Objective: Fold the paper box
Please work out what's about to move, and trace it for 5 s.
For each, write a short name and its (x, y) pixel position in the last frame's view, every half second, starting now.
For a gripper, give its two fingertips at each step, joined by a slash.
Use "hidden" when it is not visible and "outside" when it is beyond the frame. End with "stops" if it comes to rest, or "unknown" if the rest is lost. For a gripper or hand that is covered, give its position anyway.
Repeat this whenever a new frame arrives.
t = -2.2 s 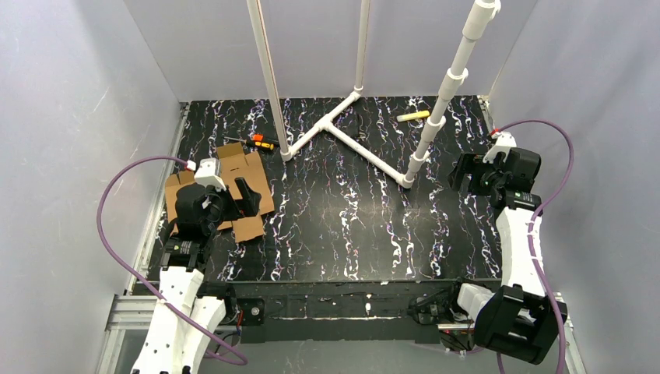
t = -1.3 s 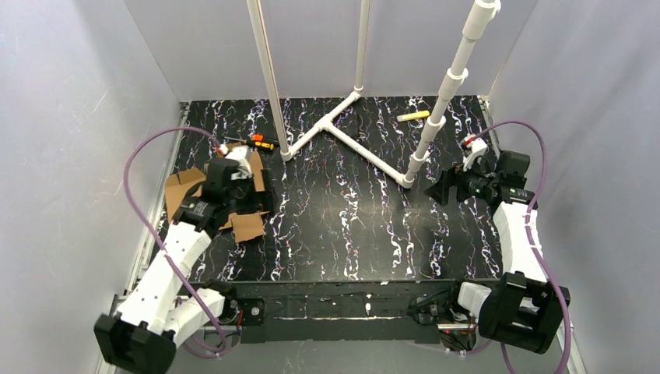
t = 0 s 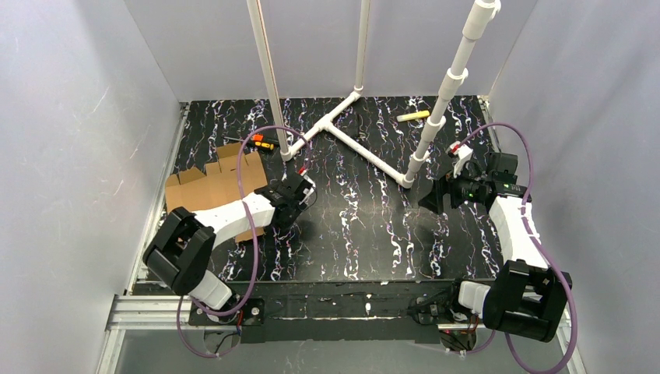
flat brown cardboard box blank: (219, 193) (219, 193) (219, 193) (219, 193) (221, 191) (244, 195) (265, 206) (286, 215) (302, 221) (309, 224) (311, 224)
robot's left gripper: (263, 206)/(277, 219) (268, 200)/(275, 207) (268, 203)/(273, 208) (267, 207)/(268, 208) (265, 201)/(265, 201) (288, 203)/(288, 204) (308, 214)/(309, 215) (336, 219)/(337, 220) (352, 222)/(353, 223) (355, 217)/(372, 231) (299, 197)/(328, 207)

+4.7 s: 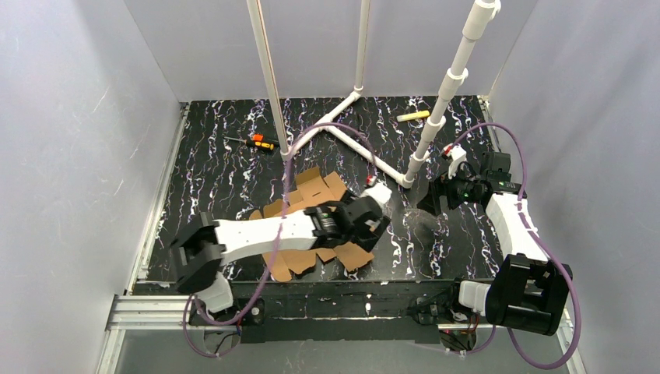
robot's left gripper: (348, 217)/(371, 234) (283, 196)/(312, 208) (253, 203)/(283, 219) (247, 200)/(278, 215) stops
robot's right gripper: (418, 204)/(436, 192) (431, 200)/(452, 190) (446, 155)/(468, 147) (426, 140)/(440, 124) (407, 132)/(419, 115) (402, 124)/(416, 108) (406, 117)/(424, 112) (397, 110)/(417, 113) (399, 103)/(420, 107) (404, 104)/(424, 109) (406, 107)/(426, 112)

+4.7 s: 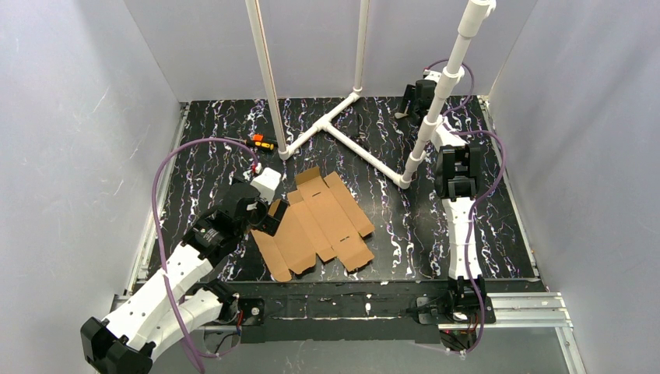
yellow marker: (410, 113) hidden hidden (421, 113) (422, 113) (422, 117) (436, 141) (450, 188) (440, 221) stops
robot's right gripper: (407, 106)/(425, 111) (406, 108)/(425, 113) (415, 116)/(428, 118) (426, 128)/(443, 128) (421, 120)/(437, 117) (420, 119)/(426, 117) (438, 149)/(443, 148) (456, 207)/(462, 204) (440, 231)/(443, 225) (439, 225)/(443, 220) (438, 224)/(448, 210)

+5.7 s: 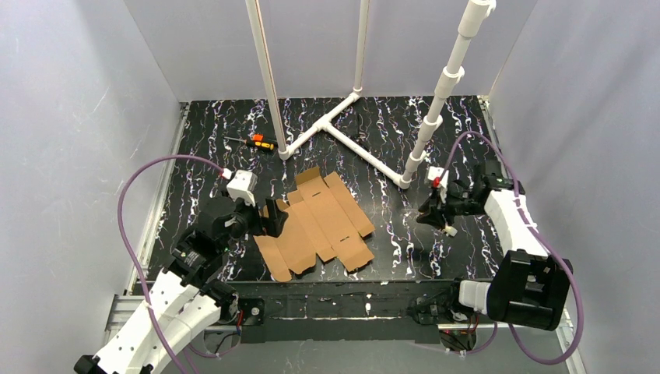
robot's left gripper: (258, 206)/(287, 212) (276, 220)/(301, 219) (276, 219)/(301, 217) (254, 187)/(280, 182) (261, 179)/(286, 183) (244, 174)/(262, 162) (245, 140)/(254, 128) (269, 136)/(277, 126) (270, 143)/(278, 135) (255, 146)/(271, 134) (271, 190)/(289, 184)
robot's right gripper: (416, 220)/(418, 210) (393, 192)/(393, 191) (406, 167)/(406, 167) (389, 178)/(392, 172) (385, 211)/(386, 201) (386, 214)/(387, 203) (386, 214)/(387, 203) (386, 217)/(387, 206) (386, 218)/(387, 207) (387, 220)/(387, 208) (384, 225)/(384, 213)

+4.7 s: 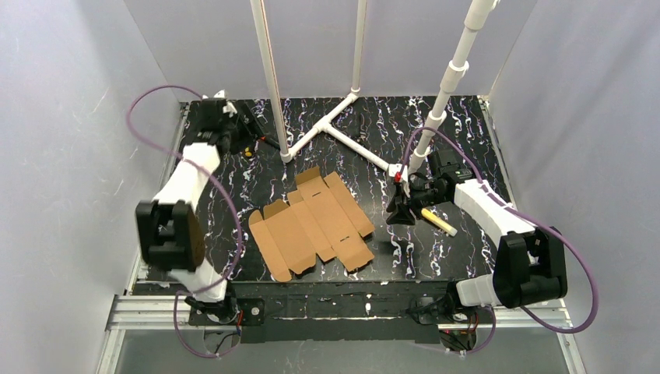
flat brown cardboard box blank: (311, 224) (311, 224) (311, 224) (316, 225) (323, 221) (327, 217) (325, 225) (324, 227) (328, 222) (327, 213) (324, 210)
robot's left gripper: (251, 144)/(268, 133) (276, 190)/(295, 188) (269, 197)/(294, 201) (270, 210)/(281, 211) (279, 208)/(280, 208) (282, 218)/(282, 219) (281, 217)/(282, 218) (280, 217)/(281, 218) (279, 215)/(285, 219) (254, 212)/(277, 207) (268, 222)/(284, 216)
robot's right gripper: (386, 222)/(386, 210) (383, 226)/(383, 213) (383, 227)/(383, 214) (383, 227)/(382, 214) (379, 227)/(380, 215) (362, 191)/(366, 173) (355, 197)/(360, 182) (351, 194)/(352, 193) (357, 194)/(357, 194) (363, 182)/(363, 182) (362, 182)/(362, 182)

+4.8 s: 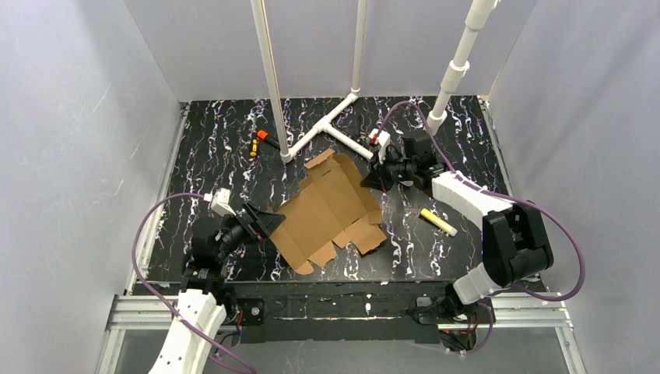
flat brown cardboard box blank: (326, 212) (321, 206) (318, 199) (315, 198) (315, 199) (312, 197) (307, 203) (300, 191) (301, 189) (304, 195) (306, 197)
robot's left gripper: (269, 222)/(285, 216) (280, 231)/(292, 224) (285, 220)/(294, 216) (285, 220)/(292, 218) (286, 219)/(287, 219) (285, 207)/(286, 207) (276, 206)/(277, 206) (273, 193)/(274, 193) (281, 181)/(282, 182) stops
robot's right gripper: (361, 182)/(361, 182) (361, 182)/(361, 182) (360, 178)/(360, 178) (358, 179)/(358, 179) (357, 181)/(357, 181) (358, 187)/(358, 186) (359, 199)/(367, 184) (361, 189)/(367, 167) (352, 168)/(359, 147) (343, 172)/(350, 158) (348, 169)/(348, 169)

